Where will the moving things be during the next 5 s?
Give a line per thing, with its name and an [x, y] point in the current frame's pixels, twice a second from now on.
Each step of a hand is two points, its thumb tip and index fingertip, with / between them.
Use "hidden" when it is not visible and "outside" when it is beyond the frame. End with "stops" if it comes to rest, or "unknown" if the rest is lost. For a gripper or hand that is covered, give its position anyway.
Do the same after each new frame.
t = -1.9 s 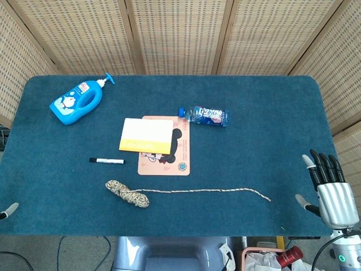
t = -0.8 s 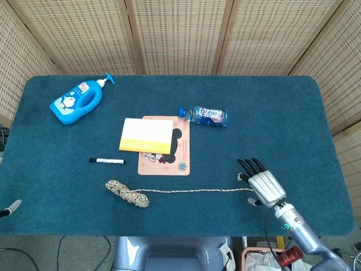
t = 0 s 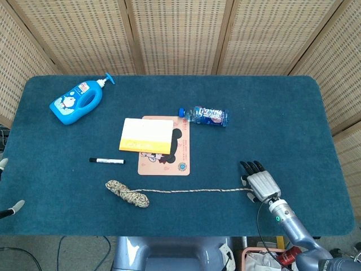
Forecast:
bundle of speckled rope: [131, 194] [131, 194] [131, 194] [131, 194] [131, 194] [131, 194] [131, 194] [131, 195] [132, 189] [134, 153] [142, 128]
left robot hand: [24, 202]/[7, 159] [25, 202]/[10, 159] [26, 202]/[11, 160] [35, 197]/[31, 157] [63, 190]/[80, 164] [97, 194]/[120, 174] [110, 196]/[130, 179] [117, 195]/[130, 185] [118, 189]/[128, 179] [121, 158]/[127, 144] [130, 135]/[133, 121]
right robot hand: [248, 194]/[244, 184] [249, 193]/[246, 187] [249, 192]/[248, 188] [248, 191]/[247, 187] [247, 190]/[246, 186] [247, 189]/[246, 186] [247, 188]/[246, 185] [247, 188]/[246, 185] [245, 188]/[244, 185] [233, 190]/[232, 186] [214, 196]/[212, 192]

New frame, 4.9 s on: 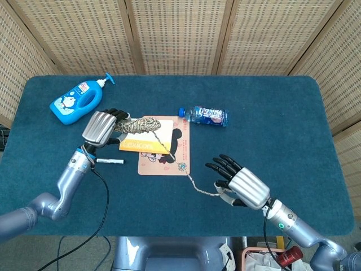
bundle of speckled rope: [138, 126] [156, 138] [162, 146] [170, 152] [182, 160] [185, 170] [187, 181] [184, 171] [179, 156] [172, 137] [167, 130]
left robot hand: [126, 133]/[130, 119] [143, 143]/[147, 130] [152, 150]/[156, 137] [161, 157]/[167, 143] [169, 162]/[177, 150] [172, 170]/[181, 159] [174, 177]/[184, 167] [169, 171]/[178, 158] [164, 159]/[171, 145] [160, 143]/[165, 129] [157, 136]/[160, 121]
right robot hand: [221, 195]/[219, 191] [187, 200]/[185, 196] [160, 181]/[159, 177] [157, 150]/[157, 146] [158, 132]/[158, 128] [174, 114]/[175, 110] [191, 98]/[193, 94] [206, 111]/[207, 108] [215, 127]/[216, 123] [212, 144]/[213, 141] [208, 164]/[209, 161]

